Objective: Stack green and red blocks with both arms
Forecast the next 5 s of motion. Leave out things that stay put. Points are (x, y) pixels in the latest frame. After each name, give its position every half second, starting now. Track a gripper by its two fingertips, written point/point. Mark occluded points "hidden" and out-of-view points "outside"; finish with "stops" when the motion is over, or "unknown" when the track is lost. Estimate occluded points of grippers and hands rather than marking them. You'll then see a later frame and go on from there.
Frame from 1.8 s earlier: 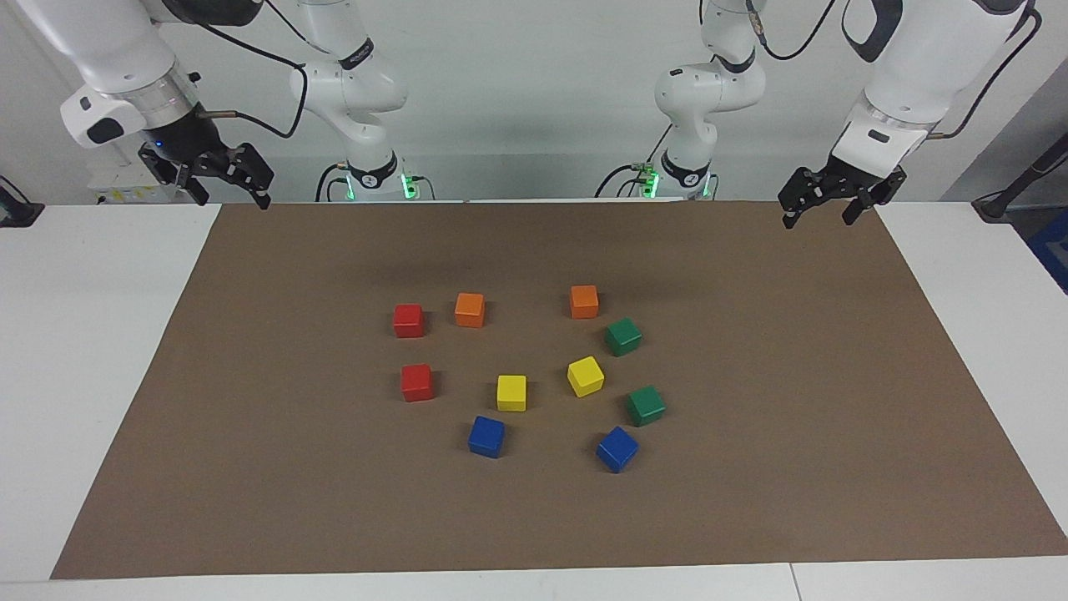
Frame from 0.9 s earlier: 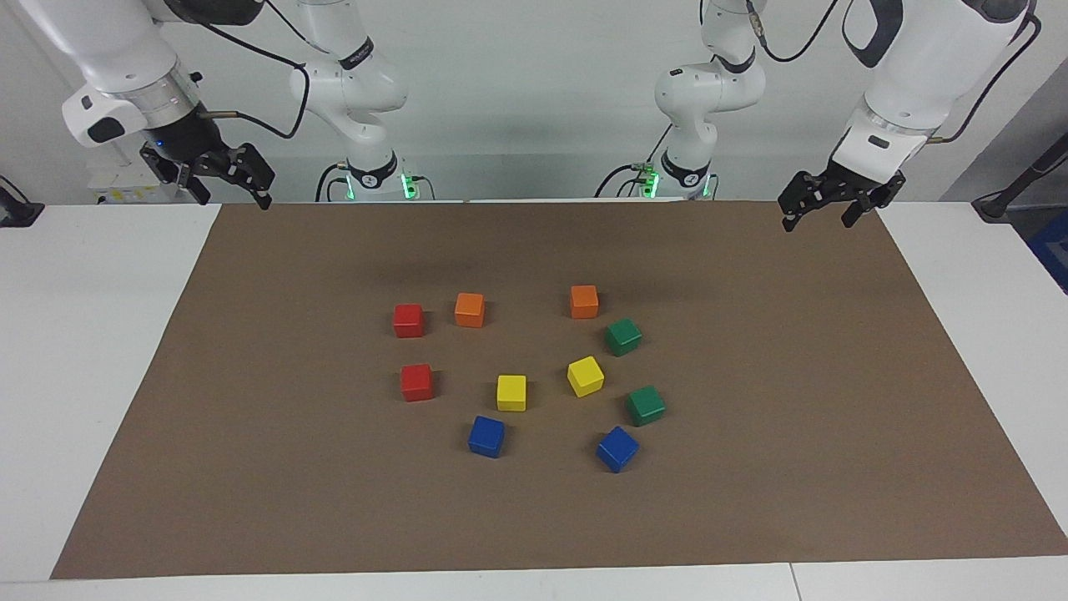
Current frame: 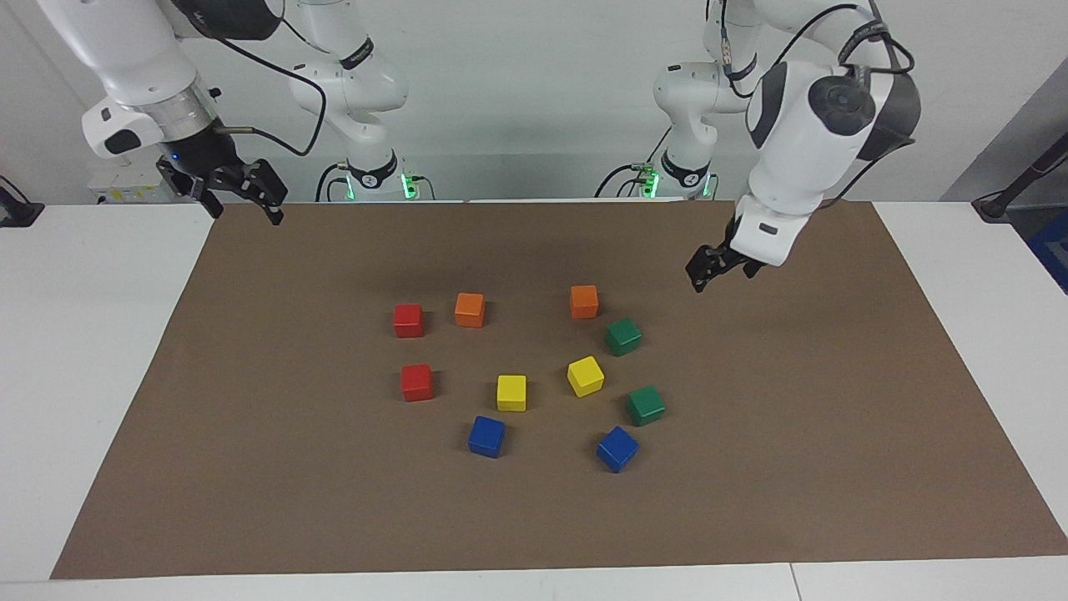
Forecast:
green cube: (622, 337) (622, 337) (622, 337) (622, 337) (622, 337) (622, 337) (622, 337) (619, 339) (646, 341) (728, 342) (783, 346)
robot's left gripper: (702, 286)/(749, 273) (655, 329)/(697, 313) (626, 341)/(665, 324) (613, 345)/(652, 329) (610, 348)/(647, 330) (605, 349)/(642, 331) (606, 351)/(642, 333) (605, 349)/(631, 336) (636, 347)/(659, 339) (724, 344)/(750, 340) (768, 349)/(794, 347)
robot's right gripper: (219, 213)/(276, 220) (291, 264)/(344, 268) (331, 286)/(380, 289) (346, 298)/(394, 300) (363, 309)/(410, 310) (375, 316)/(421, 317) (388, 312)/(433, 314) (387, 314)/(430, 315) (385, 314)/(429, 316) stops

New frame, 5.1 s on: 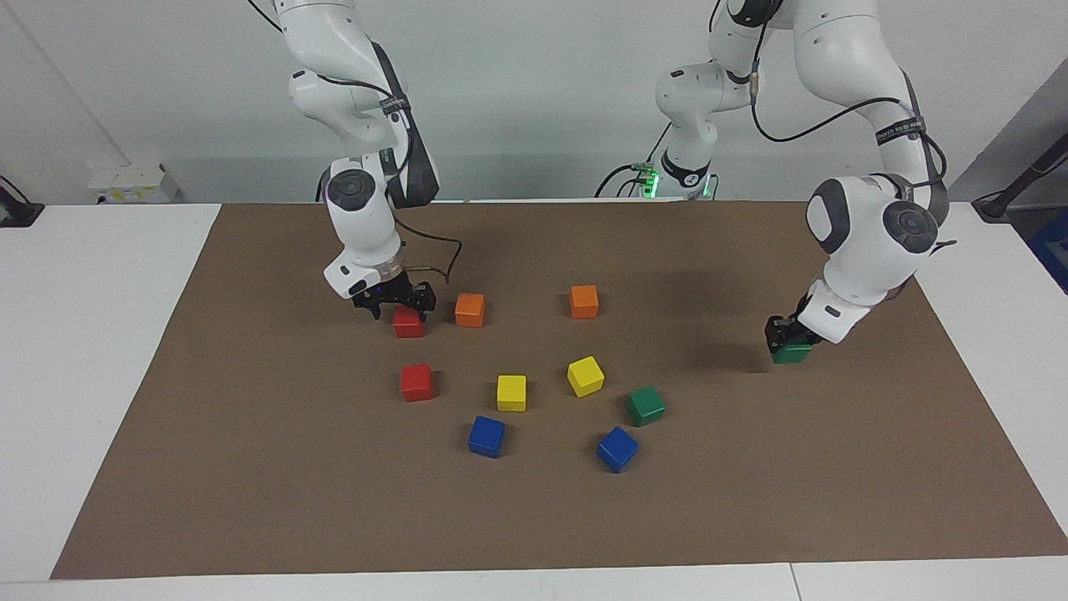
red cube: (409, 321) (408, 321) (401, 323) (365, 328) (304, 338) (292, 349) (292, 356) stops
robot's left gripper: (775, 349)/(801, 348) (785, 362)/(811, 361) (784, 366)/(809, 366) (781, 366)/(806, 365) (780, 366)/(804, 364) (775, 367)/(815, 364) (785, 371)/(830, 366) (722, 377)/(767, 368) (652, 392)/(696, 376) (635, 406)/(677, 389) (632, 415)/(673, 396)
robot's right gripper: (380, 317)/(422, 319) (382, 320)/(424, 322) (392, 324)/(416, 325) (359, 332)/(385, 333) (289, 338)/(316, 338) (282, 350)/(309, 349) (279, 359)/(305, 358) (280, 360)/(307, 360) (280, 361)/(307, 361) (271, 359)/(313, 359) (261, 362)/(305, 361)

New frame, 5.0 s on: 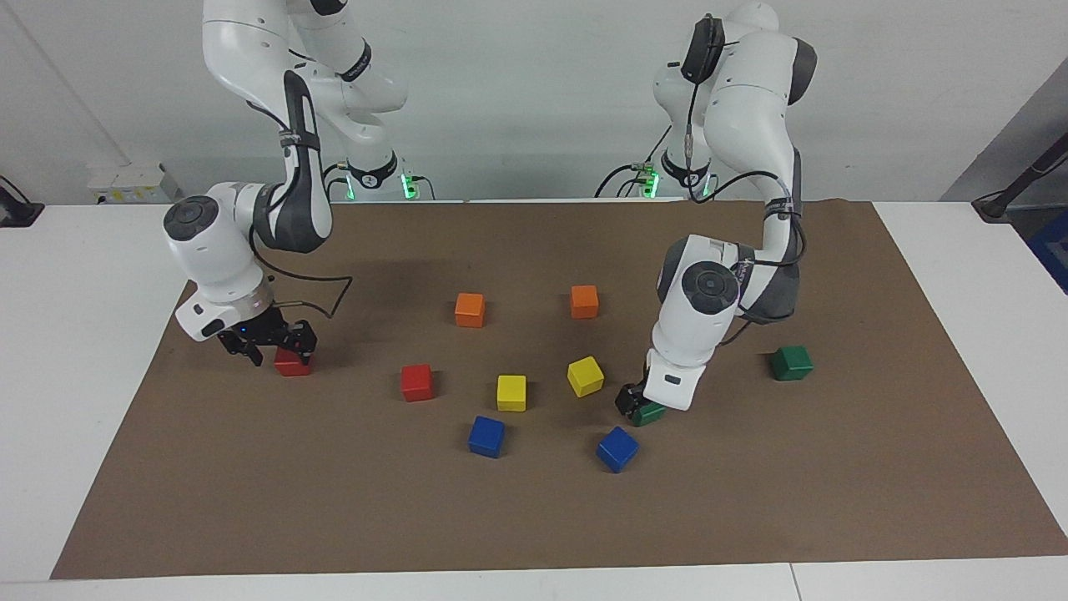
green cube: (646, 406) (646, 406) (646, 406) (657, 400) (719, 375) (792, 349) (815, 345) stops
robot's left gripper: (632, 415)/(673, 396) (628, 417)/(667, 398) (627, 417)/(665, 398) (639, 411)/(661, 399) (711, 379)/(736, 369) (779, 352)/(807, 349) (797, 352)/(825, 350) stops
robot's right gripper: (260, 362)/(304, 362) (249, 357)/(305, 352) (278, 360)/(335, 354) (298, 359)/(353, 356) (342, 378)/(395, 376) (385, 383)/(436, 381) (385, 388)/(434, 389) (389, 384)/(436, 385) (392, 383)/(439, 382) (392, 383)/(437, 380) (395, 386)/(423, 385)

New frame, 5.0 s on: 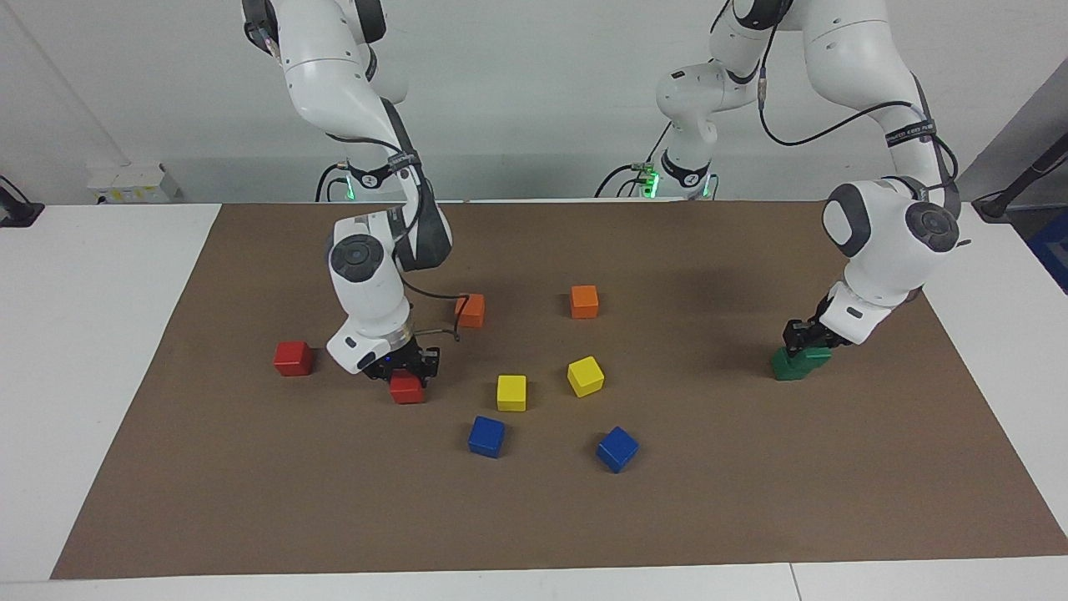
red cube: (406, 386) (316, 373) (289, 350) stops
robot's left gripper: (793, 354)/(819, 352) (790, 354)/(816, 351) (791, 354)/(816, 351) (790, 354)/(816, 352) (789, 354)/(815, 352) (783, 353)/(828, 349) (797, 330)/(844, 326) (808, 269)/(859, 265) (792, 263)/(844, 260) stops
robot's right gripper: (394, 385)/(422, 385) (307, 373)/(339, 372) (282, 353)/(311, 353) (271, 341)/(299, 341) stops

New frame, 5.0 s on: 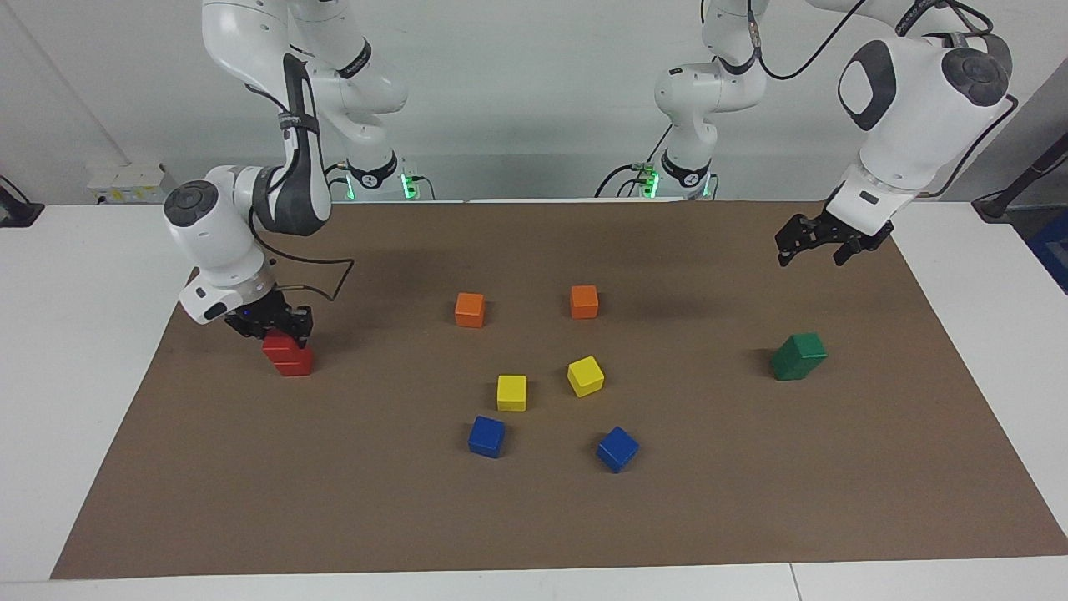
robot's right gripper: (273, 345)/(301, 345) (270, 344)/(303, 345) (263, 344)/(305, 344) (253, 348)/(303, 348) (241, 295)/(300, 295) (214, 208)/(276, 209) (200, 201)/(261, 204) (191, 201)/(251, 204) (192, 201)/(252, 205) (186, 201)/(246, 206) (183, 201)/(243, 206)

